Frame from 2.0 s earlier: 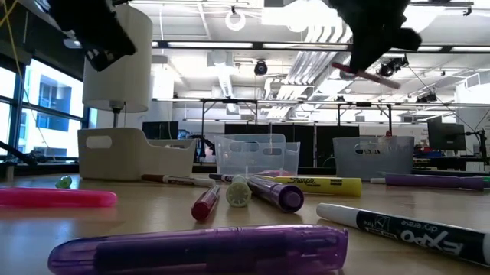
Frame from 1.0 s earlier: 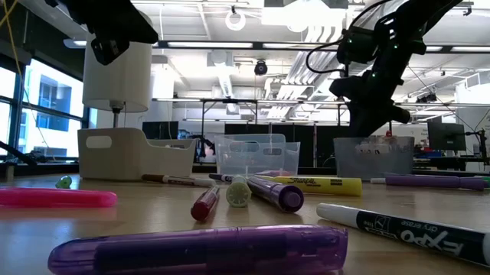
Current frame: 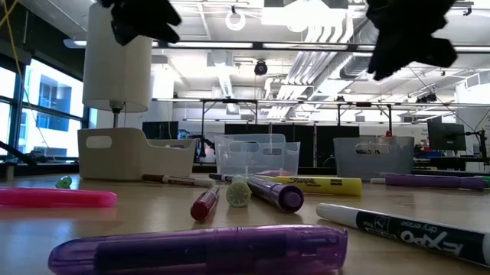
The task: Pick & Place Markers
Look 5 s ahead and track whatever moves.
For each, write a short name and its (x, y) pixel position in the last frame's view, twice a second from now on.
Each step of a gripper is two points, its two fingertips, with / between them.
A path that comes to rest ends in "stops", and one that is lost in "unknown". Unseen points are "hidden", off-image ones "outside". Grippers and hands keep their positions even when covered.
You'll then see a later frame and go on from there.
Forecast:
yellow Sharpie highlighter: (310, 186) (310, 186) (310, 186) (309, 185) (308, 185) (327, 154) (269, 71) (171, 110) (152, 142) hidden hidden
robot's left gripper: (179, 40)/(181, 24) (276, 54)/(281, 39) (325, 125)/(329, 120) (316, 176)/(318, 178) (304, 202)/(305, 204) (334, 155)/(337, 154) (271, 80)/(272, 76) (175, 117)/(177, 115) (147, 137)/(156, 134) (156, 103)/(167, 95) (118, 101)/(118, 100)
robot's right gripper: (373, 75)/(377, 80) (451, 79)/(451, 80) outside outside outside (478, 67)/(477, 68) (409, 56)/(409, 56) (369, 48)/(369, 48) (360, 50)/(360, 50) (357, 49)/(357, 49) (346, 52)/(346, 52)

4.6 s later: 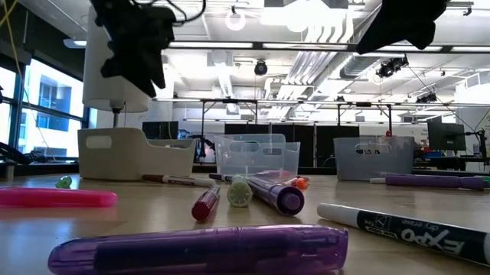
black Expo dry-erase marker: (410, 231) (410, 231) (410, 231) (410, 231) (410, 231) (411, 230) (395, 132) (357, 73) (372, 105) hidden hidden
robot's left gripper: (156, 97)/(164, 89) (111, 114)/(111, 114) (47, 112)/(47, 112) (42, 69)/(42, 69) (40, 75)/(40, 75) (40, 77)/(40, 77) (42, 76)/(42, 76) (55, 67)/(55, 67) (81, 70)/(81, 70) (102, 78)/(98, 72) (61, 114)/(37, 109)
robot's right gripper: (358, 53)/(358, 53) (337, 43)/(337, 43) (303, 59)/(303, 59) (362, 104)/(363, 104) (388, 165)/(420, 167) (398, 257)/(405, 253) (346, 128)/(348, 128) (347, 58)/(349, 58) (360, 100)/(361, 100) (364, 132)/(371, 134) (350, 123)/(357, 127)

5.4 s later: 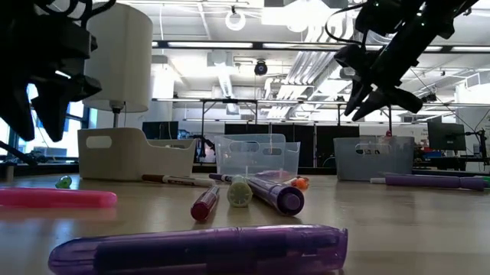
green highlighter: (64, 183) (64, 183) (87, 183) (91, 183) (86, 183) (98, 183) (96, 182) (111, 165) (151, 132) (236, 98) (261, 133)
beige plastic bin: (136, 155) (136, 155) (136, 155) (136, 155) (136, 155) (133, 154) (116, 149) (107, 150) (105, 154) stops
robot's left gripper: (54, 141)/(28, 140) (61, 170)/(34, 174) (81, 182)/(57, 189) (61, 185)/(36, 187) (93, 173)/(70, 178) (96, 190)/(74, 194) (93, 194)/(90, 195) (117, 172)/(114, 172) (160, 132)/(158, 132) (247, 96)/(248, 95) (261, 126)/(266, 122)

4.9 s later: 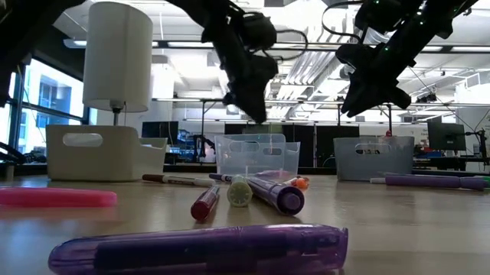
green highlighter: (261, 128) (261, 154) (261, 170) stops
white marker with brown cap: (178, 180) (178, 180) (178, 180) (178, 180) (178, 180) (178, 180) (187, 160) (195, 140) (219, 100) (283, 118) (317, 149)
dark red pen: (205, 203) (205, 203) (205, 203) (207, 203) (205, 203) (202, 203) (202, 203) (202, 203) (201, 203) (197, 203) (194, 203)
pale yellow-green highlighter: (239, 192) (239, 192) (239, 192) (239, 192) (239, 192) (239, 192) (243, 192) (247, 192) (249, 192) (243, 192) (241, 192)
purple marker: (276, 196) (276, 196) (276, 196) (276, 196) (276, 196) (276, 196) (282, 196) (287, 196) (288, 196) (280, 196) (278, 196)
robot's left gripper: (261, 124)/(266, 121) (246, 100)/(251, 95) (202, 82)/(202, 81) (119, 60)/(119, 60) (105, 42)/(105, 42) (93, 36)/(93, 36) (92, 36)/(92, 36) (92, 36)/(92, 36) (93, 36)/(93, 36) (106, 35)/(106, 35) (153, 45)/(153, 45)
robot's right gripper: (340, 113)/(345, 116) (341, 114)/(346, 117) (341, 111)/(344, 114) (304, 42)/(304, 42) (192, 36)/(193, 37) (172, 135)/(183, 136) (194, 189)/(202, 187) (207, 181)/(208, 181) (240, 86)/(241, 87) (339, 95)/(341, 95) (367, 137)/(368, 138)

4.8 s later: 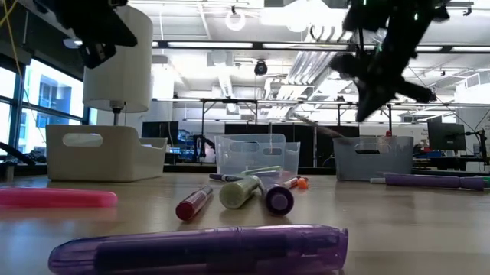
white marker with brown cap: (322, 128) (310, 179) (329, 179) stops
pink highlighter: (55, 198) (55, 198) (55, 198) (55, 198) (55, 198) (55, 198) (55, 198) (55, 198) (65, 178) (108, 121) (220, 33)
robot's left gripper: (136, 40)/(136, 40) (173, 40)/(173, 40) (194, 40)/(194, 39) (193, 52)/(193, 52) (117, 70)/(117, 70) (103, 114)/(102, 113) (69, 157)/(44, 156) (36, 223)/outside (33, 233)/(25, 237) (88, 119)/(85, 118) (219, 40)/(220, 38)
robot's right gripper: (359, 125)/(359, 125) (366, 132)/(366, 132) (364, 108)/(364, 108) (366, 105)/(366, 105) stops

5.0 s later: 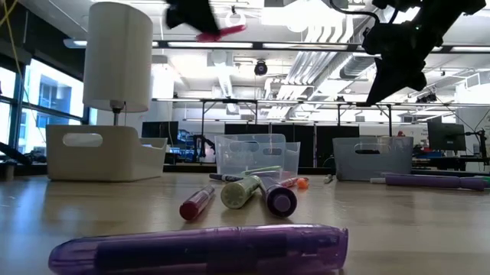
pink highlighter: (220, 33) (263, 101) (251, 168) (243, 173) stops
dark red pen: (197, 203) (208, 203) (204, 203) (201, 203) (203, 203) stops
robot's left gripper: (219, 40)/(220, 38) (271, 103)/(272, 102) (269, 125)/(274, 121) (272, 79)/(274, 77) (240, 98)/(240, 98) (155, 90)/(155, 90) (111, 85)/(111, 85) (103, 83)/(103, 83) stops
robot's right gripper: (368, 104)/(368, 104) (365, 104)/(365, 104) (364, 104)/(364, 104) (364, 101)/(364, 101) (363, 100)/(363, 100) (335, 83)/(335, 83) (340, 101)/(340, 101) (332, 152)/(332, 152) (313, 156)/(322, 156) (312, 161)/(328, 160) (308, 158)/(323, 157)

